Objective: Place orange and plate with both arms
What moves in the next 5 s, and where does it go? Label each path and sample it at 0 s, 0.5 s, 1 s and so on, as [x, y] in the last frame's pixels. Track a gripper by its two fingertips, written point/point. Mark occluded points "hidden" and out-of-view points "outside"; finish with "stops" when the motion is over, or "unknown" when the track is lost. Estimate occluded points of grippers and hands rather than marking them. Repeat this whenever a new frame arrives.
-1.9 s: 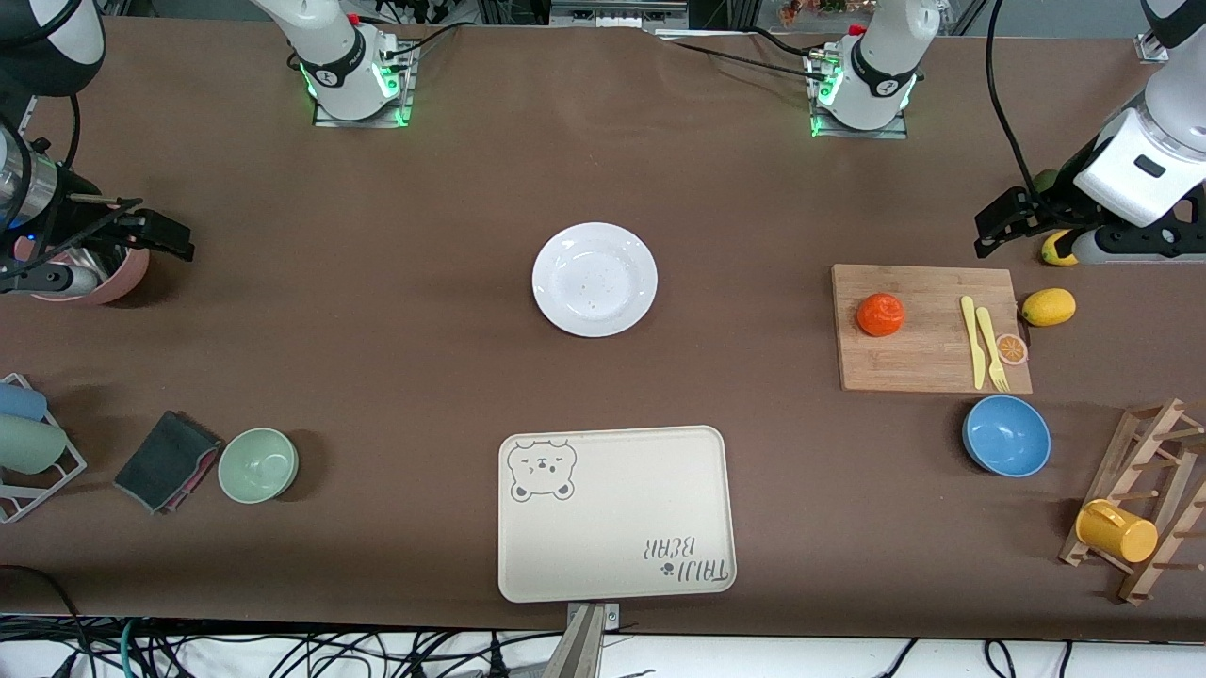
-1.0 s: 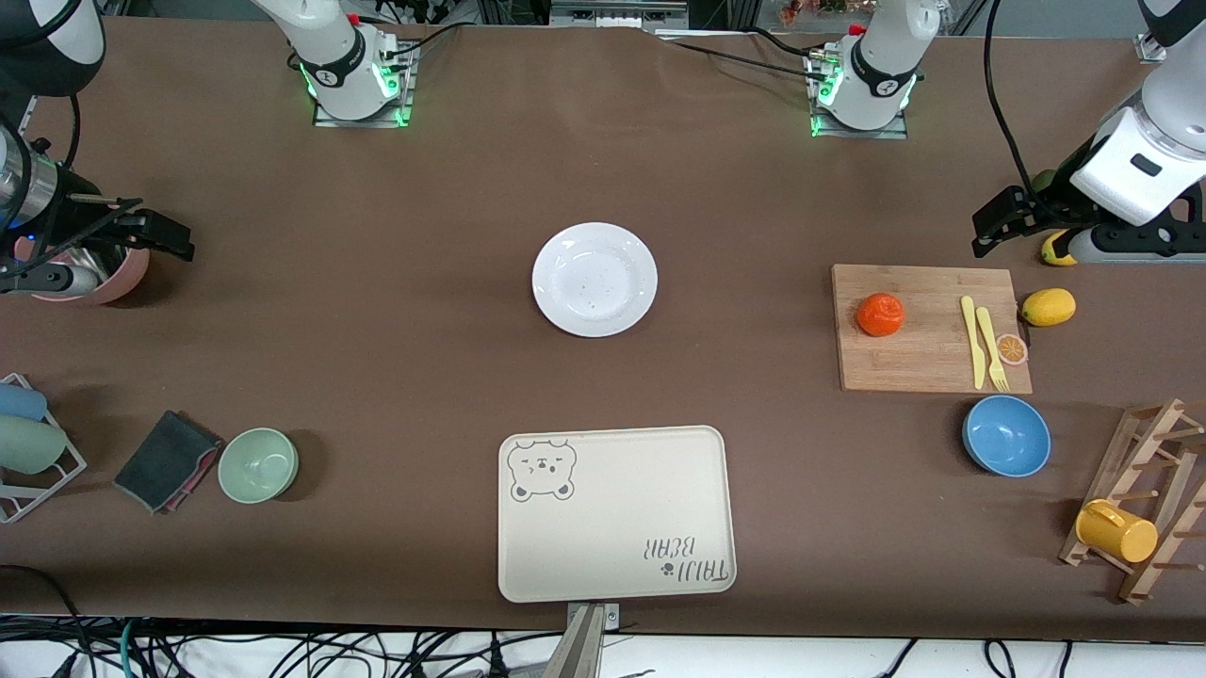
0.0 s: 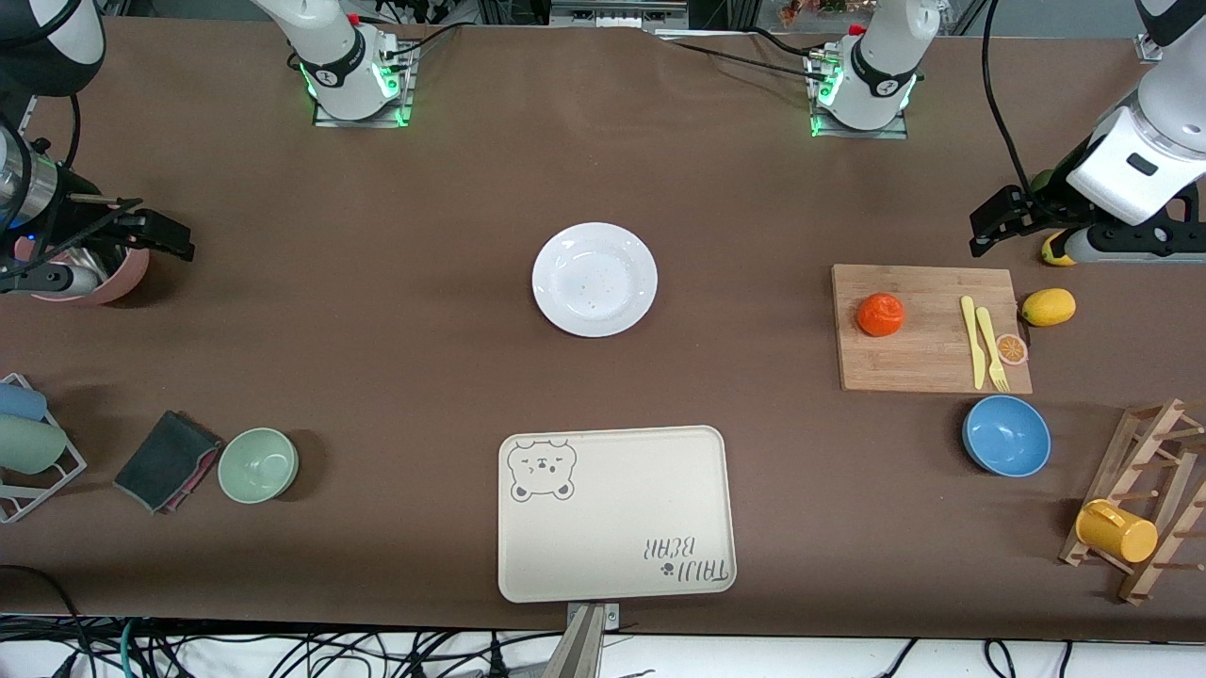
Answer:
robot's left gripper: [976, 249]/[1050, 250] [975, 249]/[1049, 250] [975, 249]/[1049, 250] [975, 249]/[1050, 250] [968, 252]/[1040, 253] [950, 288]/[1017, 288] [915, 319]/[976, 320] [868, 317]/[922, 321] [857, 314]/[907, 321] stops

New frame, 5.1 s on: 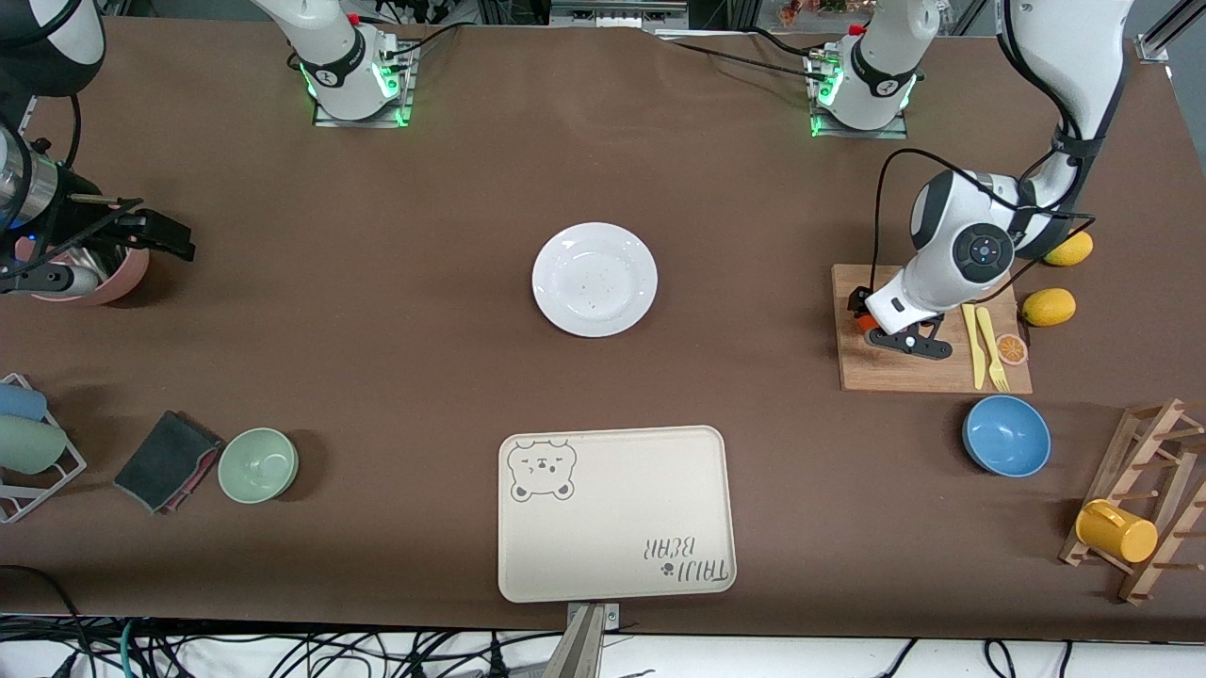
orange: [880, 315] [883, 315] [807, 308] hidden hidden hidden [609, 286] stops
robot's left gripper: [859, 312]/[898, 321] [866, 312]/[907, 321] [786, 303]/[830, 309] [654, 285]/[697, 282] [585, 273]/[623, 266] [588, 285]/[635, 275] [662, 315]/[715, 299] [796, 328]/[858, 318] [971, 312]/[1045, 314] [979, 279]/[1052, 280] [965, 261]/[1036, 263]
robot's right gripper: [117, 250]/[188, 254] [117, 250]/[188, 254] [118, 250]/[188, 254] [118, 251]/[189, 255] [118, 251]/[189, 255] [119, 250]/[189, 254] [155, 263]/[221, 263] [320, 292]/[365, 290] [425, 279]/[460, 278] [475, 269]/[504, 262] [506, 274]/[533, 266]

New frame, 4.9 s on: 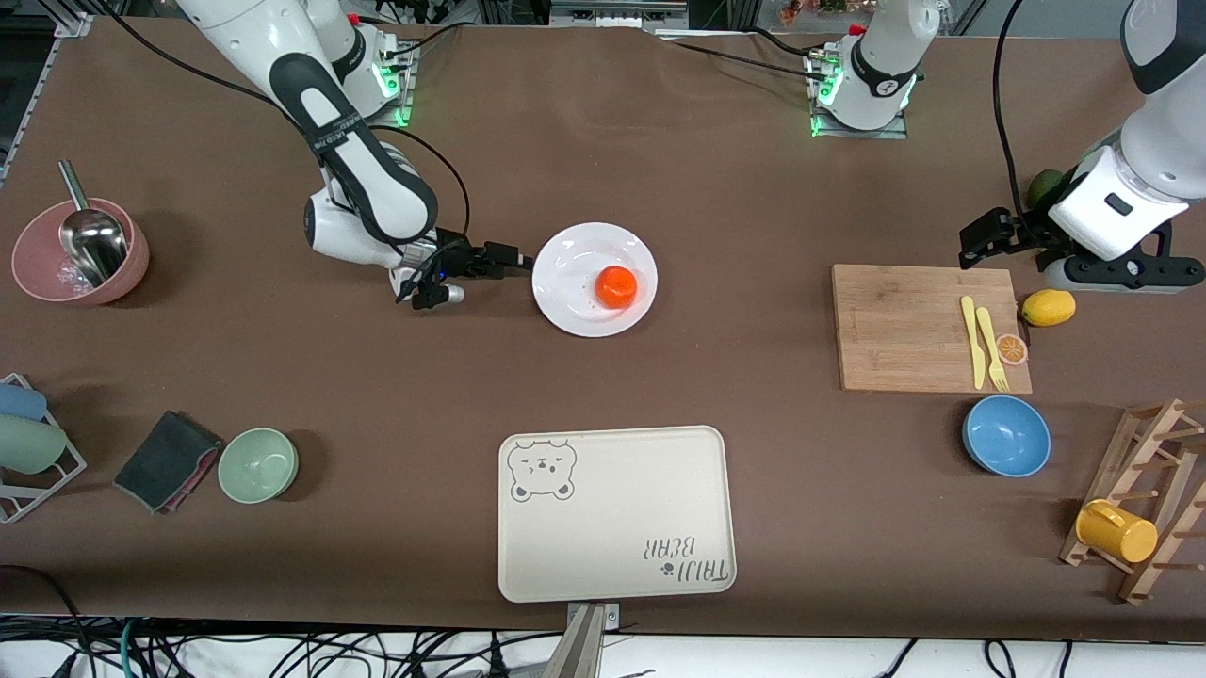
orange: [616, 286] [616, 286] [620, 289] [615, 303] [591, 353] [572, 415] [548, 498] [569, 508] [597, 497] [614, 488] [620, 483]
white plate: [594, 279] [594, 279] [599, 280] [592, 294] [569, 341] [552, 404] [541, 481] [563, 491] [585, 481] [602, 473] [610, 469]
robot's right gripper: [504, 272]/[531, 264] [529, 282]/[556, 274] [546, 284]/[557, 281] [545, 292]/[546, 291] [518, 331]/[519, 331] [497, 388]/[497, 387] [488, 462]/[489, 462] [511, 471]/[512, 471] [533, 464]/[533, 465] [553, 454]/[554, 454] [559, 452]/[561, 452]

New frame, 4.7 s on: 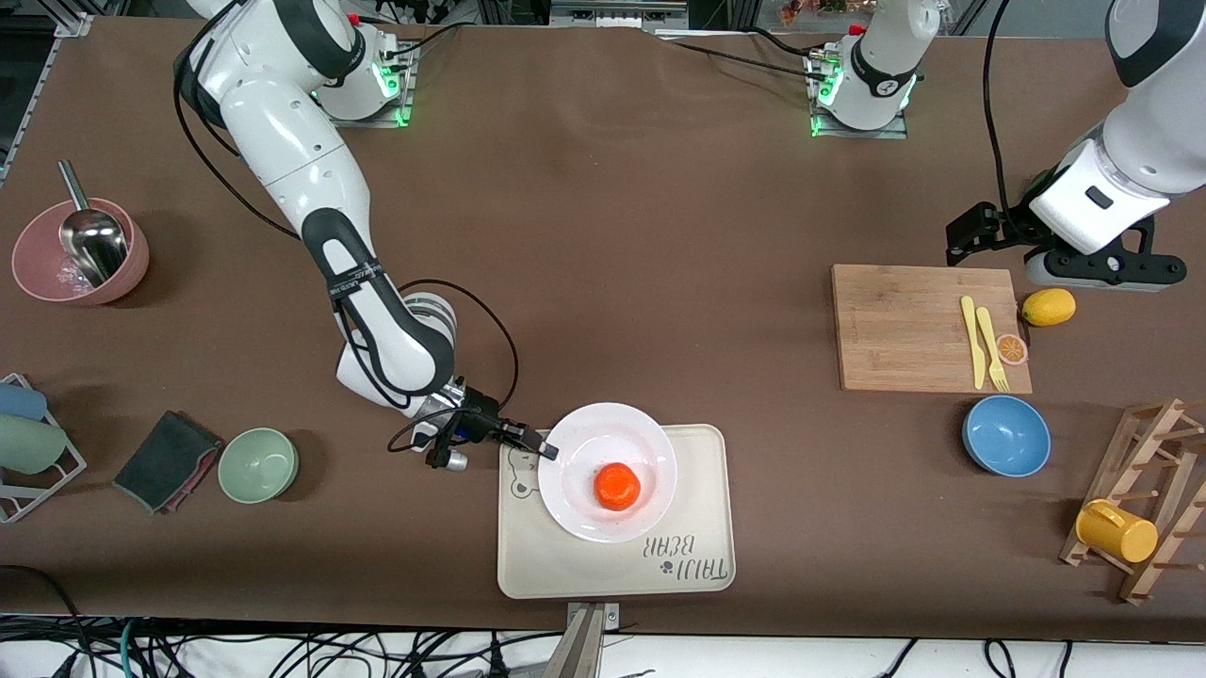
orange: [616, 486] [622, 481] [631, 480] [642, 486] [646, 482] stops
white plate: [607, 471] [612, 467] [618, 467] [625, 470] [630, 466] stops
robot's right gripper: [555, 454]/[557, 455] [561, 451]/[562, 451] [568, 449]/[569, 449] [570, 457]/[571, 457] [578, 451]/[579, 451] [582, 447]/[583, 447] [567, 454]/[579, 453] [550, 461]/[576, 456] [534, 471]/[564, 462] [484, 448]/[521, 435] [431, 443]/[469, 425]

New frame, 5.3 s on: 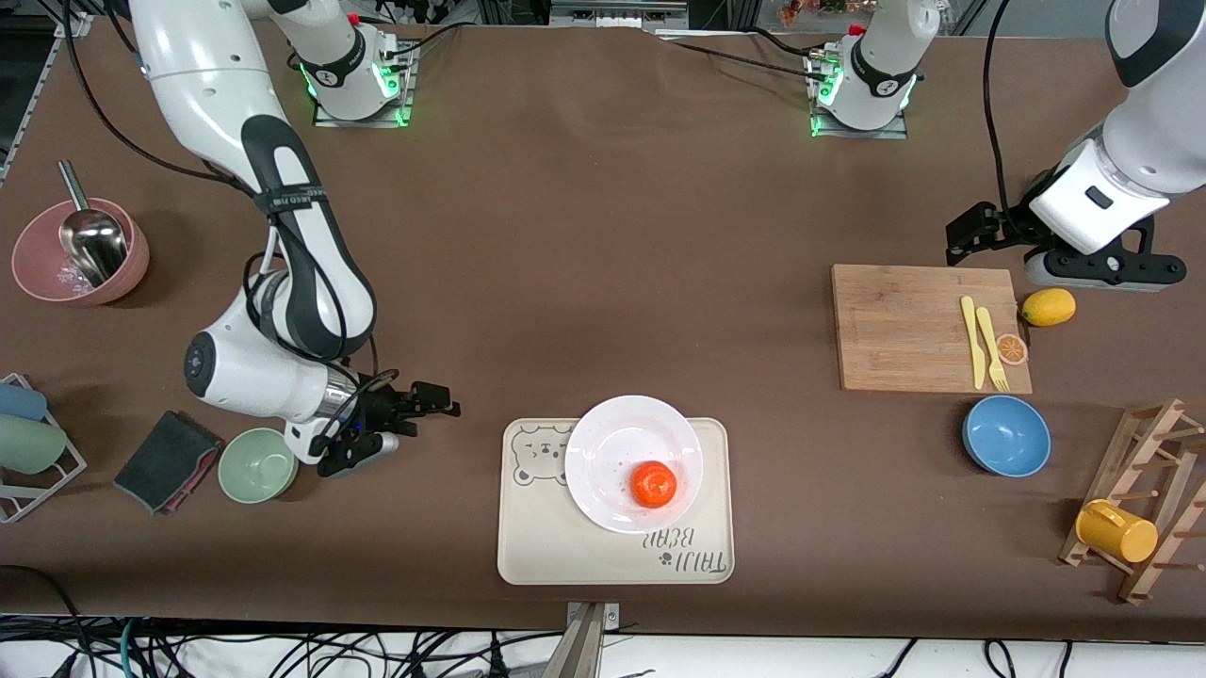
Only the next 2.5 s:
robot's right gripper: [417, 431]/[456, 412] [351, 390]/[400, 373] [261, 340]/[319, 329] [203, 262]/[269, 254] [132, 228]/[205, 226] [123, 227]/[197, 226]

